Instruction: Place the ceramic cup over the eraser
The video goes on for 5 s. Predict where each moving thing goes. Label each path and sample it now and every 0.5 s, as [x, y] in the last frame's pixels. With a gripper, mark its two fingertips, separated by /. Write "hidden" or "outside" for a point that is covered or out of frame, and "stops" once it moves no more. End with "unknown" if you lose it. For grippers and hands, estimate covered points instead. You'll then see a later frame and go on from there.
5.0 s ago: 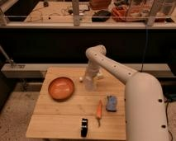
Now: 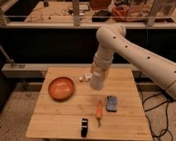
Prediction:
white ceramic cup: [97, 81] [96, 85] [95, 90] [93, 94] [92, 98] [91, 103] [90, 107] [88, 111] [84, 112] [83, 117] [84, 120]
robot's right gripper: [98, 75]/[97, 75] [98, 79]/[97, 78] [97, 84]/[95, 83] [94, 90]/[93, 89] [92, 95]/[91, 94] [92, 99]/[90, 98] [90, 102]/[89, 101] [89, 104]/[87, 103] [86, 105]/[84, 104] [84, 109]/[82, 108] [85, 112]/[84, 111]

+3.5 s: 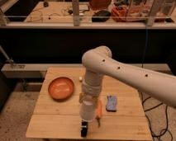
white ceramic cup: [88, 111] [84, 112] [83, 117] [84, 120] [84, 122] [84, 122] stops
robot's right gripper: [89, 104]/[87, 103] [86, 105]/[84, 104] [84, 109]/[82, 108] [85, 112]/[84, 111] [89, 115]/[81, 114] [86, 115]/[84, 115] [85, 115]/[84, 115] [85, 116]/[84, 115] [86, 116]/[83, 116] [87, 116]/[82, 116] [89, 117]/[80, 116]

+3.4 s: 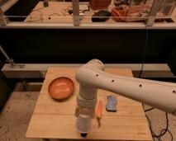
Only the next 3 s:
robot's right gripper: [85, 116]/[84, 115] [85, 116]/[84, 116] [87, 116]/[82, 116] [89, 117]/[80, 116] [90, 117]/[79, 116] [91, 117]/[79, 116] [93, 117]/[77, 116]

